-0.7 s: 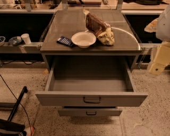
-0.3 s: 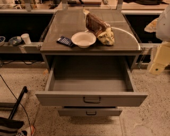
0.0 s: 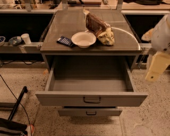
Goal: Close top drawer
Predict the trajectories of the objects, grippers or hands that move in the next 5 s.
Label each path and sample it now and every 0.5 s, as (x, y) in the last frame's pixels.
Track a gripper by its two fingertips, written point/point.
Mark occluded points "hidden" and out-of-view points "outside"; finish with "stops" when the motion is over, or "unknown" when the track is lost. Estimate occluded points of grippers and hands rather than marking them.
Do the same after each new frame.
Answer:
wide gray drawer with black handle: (91, 81) (91, 81) (91, 81) (91, 81) (91, 81) (91, 81) (91, 81) (91, 78) (91, 76) (91, 73) (91, 71)
robot gripper with yellow fingers: (142, 39)/(148, 81) (131, 67)/(135, 101) (124, 89)/(127, 107) (121, 101)/(122, 105) (120, 101)/(121, 105) (118, 102)/(119, 106) (116, 102)/(117, 107) (112, 98)/(114, 102) (109, 93)/(110, 97) (106, 89)/(107, 92) (104, 86)/(105, 89)

